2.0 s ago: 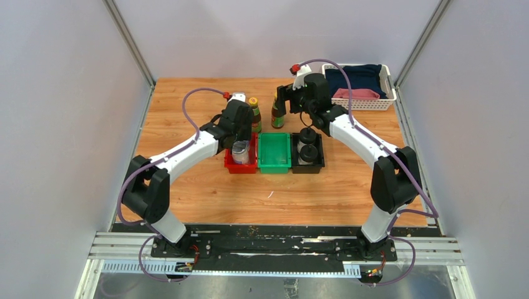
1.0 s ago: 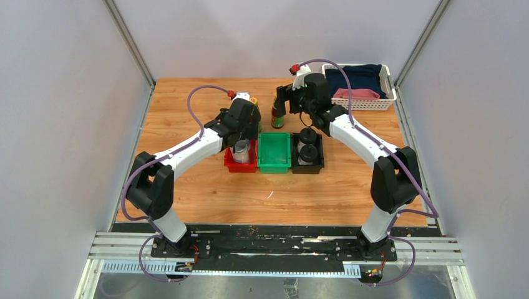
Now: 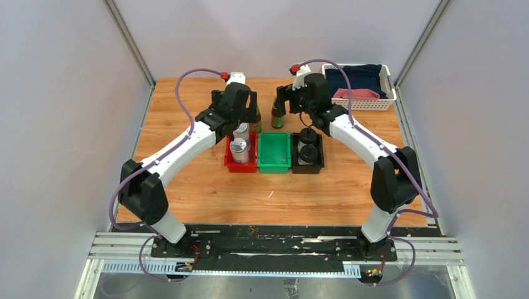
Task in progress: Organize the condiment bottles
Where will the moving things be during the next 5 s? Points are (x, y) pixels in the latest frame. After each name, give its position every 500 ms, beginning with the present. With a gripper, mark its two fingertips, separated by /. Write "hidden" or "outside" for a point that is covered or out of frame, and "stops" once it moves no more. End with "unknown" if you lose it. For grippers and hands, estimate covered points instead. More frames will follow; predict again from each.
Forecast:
robot's left gripper: (224, 111)/(249, 112) (234, 104)/(254, 105) (240, 105)/(259, 107) (243, 105)/(259, 106) (246, 106)/(259, 107) (247, 105)/(260, 107) (247, 104)/(260, 106) (237, 99)/(260, 101) (235, 92)/(258, 93) (240, 102)/(261, 104) (241, 105)/(262, 108)
robot's right gripper: (275, 104)/(294, 97) (276, 104)/(295, 97) (286, 98)/(305, 93) stops

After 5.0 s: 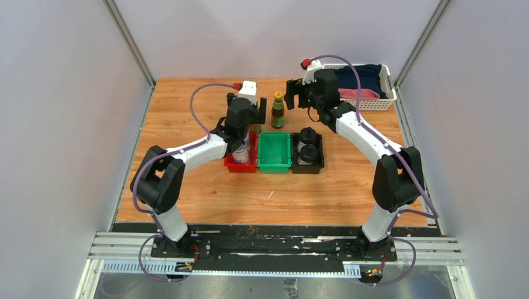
robot's left gripper: (241, 105)/(262, 108) (242, 103)/(262, 106) (238, 103)/(259, 105) (238, 81)/(261, 82) (231, 98)/(252, 98) (238, 99)/(258, 100) (243, 104)/(261, 105) stops

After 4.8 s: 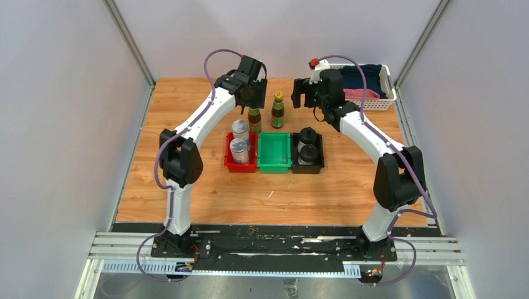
robot's left gripper: (246, 104)/(261, 106) (248, 105)/(259, 106) (250, 105)/(257, 105) (250, 104)/(258, 105) (250, 104)/(258, 105) (251, 100)/(258, 100) (251, 95)/(259, 96) (254, 92)/(262, 93) (257, 93)/(265, 95) (259, 94)/(267, 96) (261, 95)/(269, 97)

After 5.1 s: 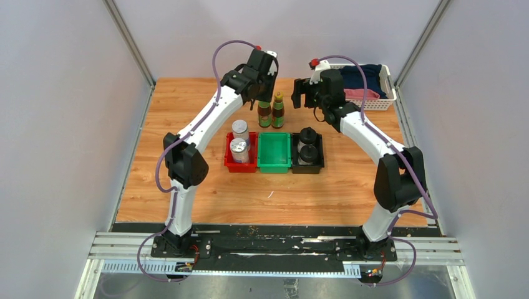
yellow-capped sauce bottle: (264, 111) (265, 112) (267, 113) (269, 113) (271, 118) (271, 121) (271, 126) (272, 130) (272, 134) (272, 140) (274, 144)
robot's left gripper: (262, 95)/(270, 97) (264, 96)/(271, 98) (266, 96)/(273, 98) (268, 96)/(276, 98) (271, 101)/(278, 104) (271, 105)/(279, 108) (270, 110)/(278, 113) (271, 113)/(279, 115) (271, 117)/(279, 120) (270, 123)/(278, 126) (273, 127)/(281, 130)

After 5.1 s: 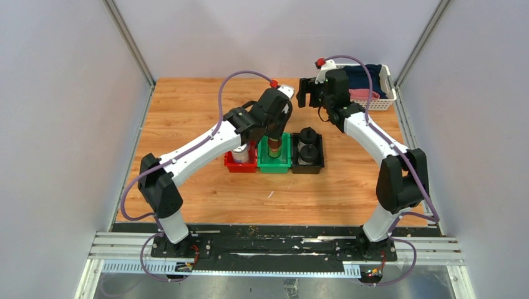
robot's left gripper: (273, 127)/(281, 130) (274, 129)/(282, 132) (272, 130)/(280, 134) (271, 133)/(279, 136) (270, 135)/(278, 138) (270, 135)/(278, 138) (270, 138)/(278, 142) stops

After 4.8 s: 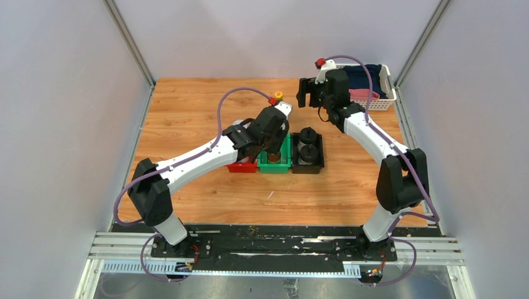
robot's left gripper: (272, 141)/(280, 145) (272, 139)/(282, 144) (270, 136)/(284, 142) (260, 112)/(283, 118) (220, 74)/(247, 66) (214, 69)/(239, 59) (214, 67)/(240, 57) (214, 66)/(239, 56) (215, 70)/(240, 61) stops
robot's right gripper: (298, 96)/(318, 92) (298, 96)/(318, 92) (298, 96)/(318, 92) (298, 96)/(318, 92) (290, 86)/(310, 81) (275, 93)/(294, 87) (270, 96)/(288, 89) (268, 96)/(286, 88) (269, 99)/(286, 92) (270, 101)/(286, 95) (273, 101)/(282, 97)

